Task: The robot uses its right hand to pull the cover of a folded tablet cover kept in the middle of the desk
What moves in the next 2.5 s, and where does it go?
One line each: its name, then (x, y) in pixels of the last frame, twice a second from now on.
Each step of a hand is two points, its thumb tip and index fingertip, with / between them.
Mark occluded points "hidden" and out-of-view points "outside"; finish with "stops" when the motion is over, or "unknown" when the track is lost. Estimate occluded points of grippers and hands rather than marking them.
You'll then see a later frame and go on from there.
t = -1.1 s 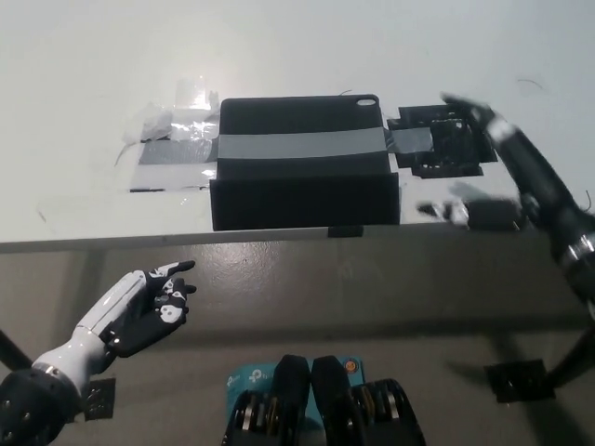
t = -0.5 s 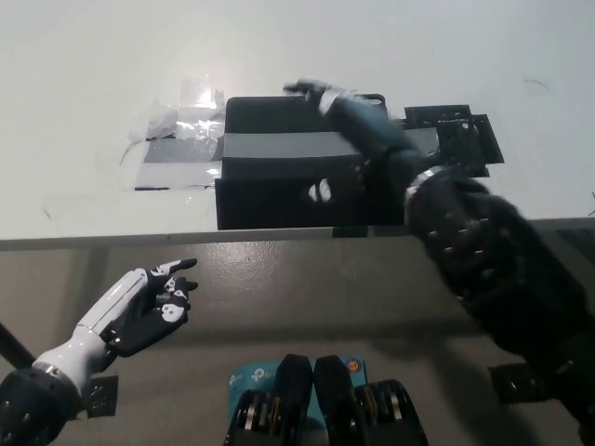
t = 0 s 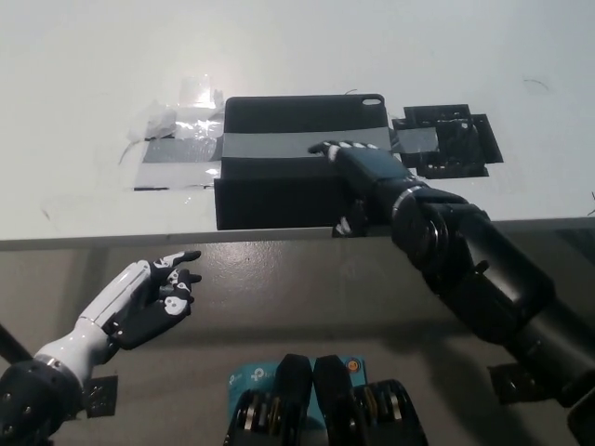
black tablet cover: (306, 164) (305, 164) (304, 168) (306, 184) (306, 194) (305, 191)
right robot hand: (335, 229)/(309, 151) (357, 245)/(331, 172) (347, 267)/(321, 200) (349, 336)/(321, 256) (394, 322)/(382, 227) (445, 273)/(464, 175)

